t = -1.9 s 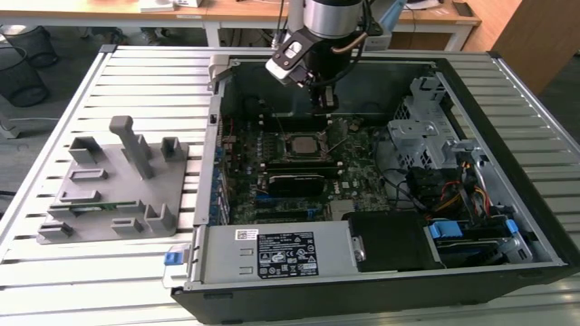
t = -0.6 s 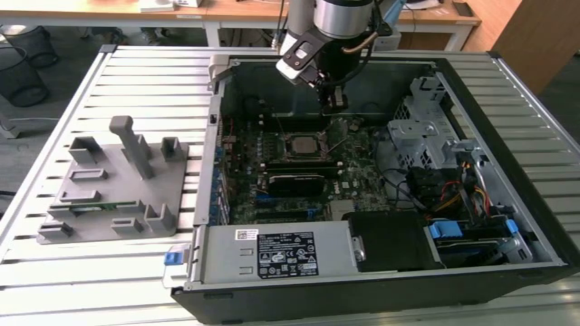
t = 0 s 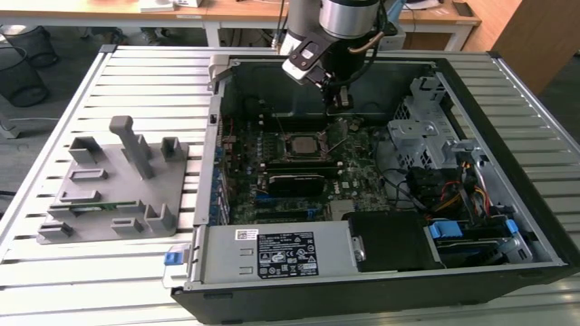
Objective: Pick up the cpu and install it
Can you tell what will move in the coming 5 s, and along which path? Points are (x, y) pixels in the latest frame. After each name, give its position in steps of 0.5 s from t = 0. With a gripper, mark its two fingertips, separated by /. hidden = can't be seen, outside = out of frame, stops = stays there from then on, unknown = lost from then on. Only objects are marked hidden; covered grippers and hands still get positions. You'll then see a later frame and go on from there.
gripper: (327, 126)/(327, 125) (330, 126)/(330, 125) (333, 126)/(333, 126) (335, 126)/(335, 126) (338, 126)/(337, 126) (340, 126)/(340, 126) (341, 126)/(341, 126) (342, 127)/(342, 126) (345, 126)/(345, 126) (347, 125)/(347, 125) (350, 125)/(350, 125)

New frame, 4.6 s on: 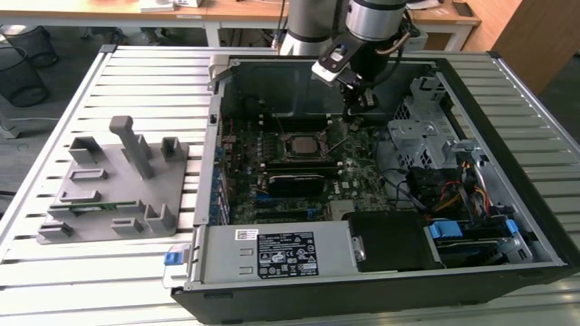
metal CPU socket lever: (337, 146) (337, 146) (337, 146) (337, 146) (337, 146) (337, 146) (337, 146) (333, 143) (331, 142) (329, 141) (324, 141)
gripper: (348, 125)/(347, 125) (350, 125)/(350, 125) (351, 126)/(351, 126) (352, 128)/(352, 128) (352, 130)/(352, 130) (352, 134)/(352, 134) (349, 135)/(349, 135) (343, 135)/(343, 135) (337, 135)/(337, 135) (334, 135)/(334, 135) (328, 135)/(328, 135)

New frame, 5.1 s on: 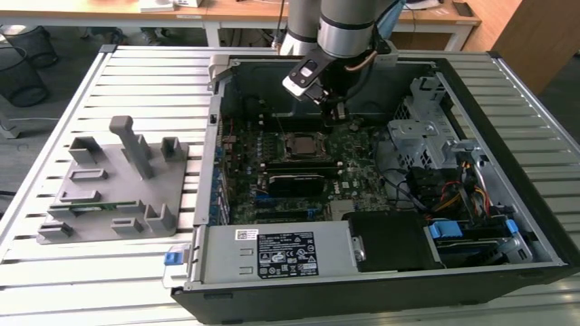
gripper: (326, 136)/(326, 135) (324, 136)/(324, 135) (322, 136)/(322, 136) (315, 136)/(315, 136) (313, 138)/(313, 138) (305, 139)/(305, 139) stops

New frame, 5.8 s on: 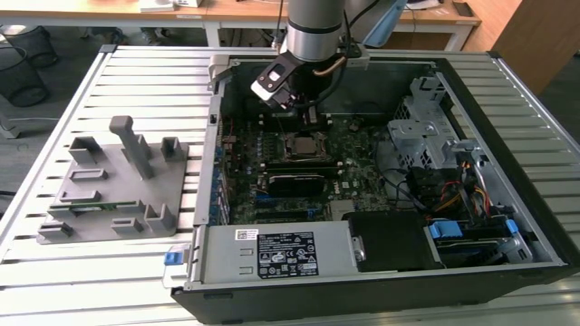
gripper: (302, 139)/(302, 139) (301, 139)/(301, 139) (297, 141)/(297, 141) (295, 144)/(295, 144) (294, 145)/(294, 145) (294, 147)/(294, 146) (293, 148)/(293, 148) (293, 148)/(293, 148) (293, 149)/(293, 149) (296, 150)/(296, 150) (297, 146)/(297, 146)

